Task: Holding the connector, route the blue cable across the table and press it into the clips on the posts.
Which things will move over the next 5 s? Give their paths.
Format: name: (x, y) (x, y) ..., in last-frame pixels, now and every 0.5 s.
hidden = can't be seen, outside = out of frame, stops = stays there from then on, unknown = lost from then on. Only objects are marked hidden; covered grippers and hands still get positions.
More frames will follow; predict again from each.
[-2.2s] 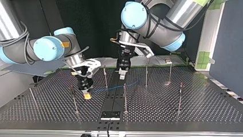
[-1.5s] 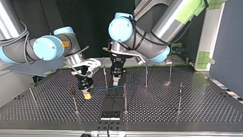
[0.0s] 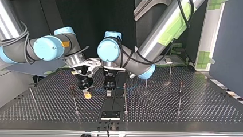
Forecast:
blue cable with connector: (126, 89) (125, 86) (124, 85) (124, 84) (123, 83) (123, 83) (122, 83) (122, 82) (120, 84) (121, 84) (121, 82)
robot's left gripper: (109, 95) (114, 90) (112, 81) (113, 74) (114, 67) (113, 68) (112, 66) (112, 67) (113, 69) (114, 75) (115, 77)
robot's right gripper: (91, 93) (91, 90) (92, 84) (90, 80) (92, 74) (96, 63) (92, 61) (90, 64) (86, 66) (83, 69) (81, 73)

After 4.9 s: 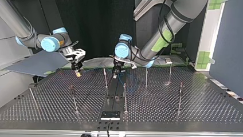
robot's left gripper: (115, 78) (114, 75) (116, 80) (115, 77) (113, 74) (109, 66) (98, 61) (93, 58) (93, 62) (92, 65) (93, 71)
robot's right gripper: (81, 73) (80, 72) (76, 75) (75, 75) (75, 75) (76, 75) (76, 75) (74, 74) (72, 73) stops

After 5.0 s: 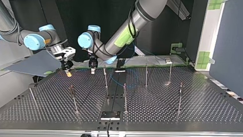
blue cable with connector: (118, 83) (118, 83) (117, 83) (118, 79) (118, 77) (117, 78) (116, 79) (115, 79) (114, 80) (112, 80) (111, 81)
robot's left gripper: (93, 71) (93, 72) (93, 72) (90, 75) (89, 81) (90, 89) (92, 92) (90, 94) (88, 92) (89, 92) (92, 88)
robot's right gripper: (72, 73) (72, 73) (71, 74) (66, 79) (58, 85) (53, 90) (51, 93) (52, 92) (47, 92) (42, 93) (45, 91)

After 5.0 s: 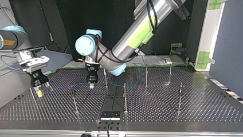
blue cable with connector: (111, 81) (111, 81) (111, 81) (110, 80) (109, 78) (111, 78) (112, 76) stops
robot's left gripper: (92, 88) (90, 86) (91, 92) (92, 99) (91, 97) (89, 90) (88, 85) (83, 76) (80, 71) (83, 70) (91, 66)
robot's right gripper: (45, 91) (49, 89) (45, 91) (36, 94) (32, 94) (35, 93) (38, 93) (39, 93) (39, 92) stops

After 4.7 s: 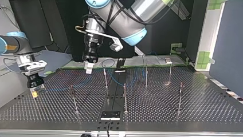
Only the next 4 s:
robot's left gripper: (89, 71) (90, 59) (93, 42) (103, 36) (112, 31) (118, 29) stops

